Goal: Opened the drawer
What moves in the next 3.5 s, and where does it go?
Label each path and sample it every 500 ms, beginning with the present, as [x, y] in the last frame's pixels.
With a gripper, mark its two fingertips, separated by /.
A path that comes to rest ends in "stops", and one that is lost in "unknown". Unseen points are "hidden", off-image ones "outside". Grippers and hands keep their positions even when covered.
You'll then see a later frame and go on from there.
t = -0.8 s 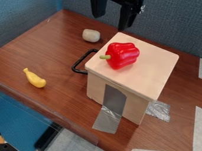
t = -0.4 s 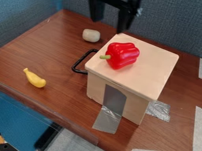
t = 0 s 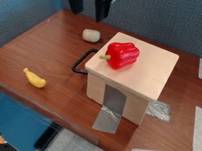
wooden drawer with red front and black handle: [124, 75] [124, 75] [124, 75] [121, 74] [116, 71] [104, 66] [97, 63] [91, 61]
black robot gripper: [78, 13]/[99, 21] [72, 32]/[91, 40] [67, 51]/[84, 58] [66, 60]/[77, 65] [67, 62]/[71, 63] [56, 59]/[60, 61] [49, 55]/[53, 57] [44, 51]/[49, 53]

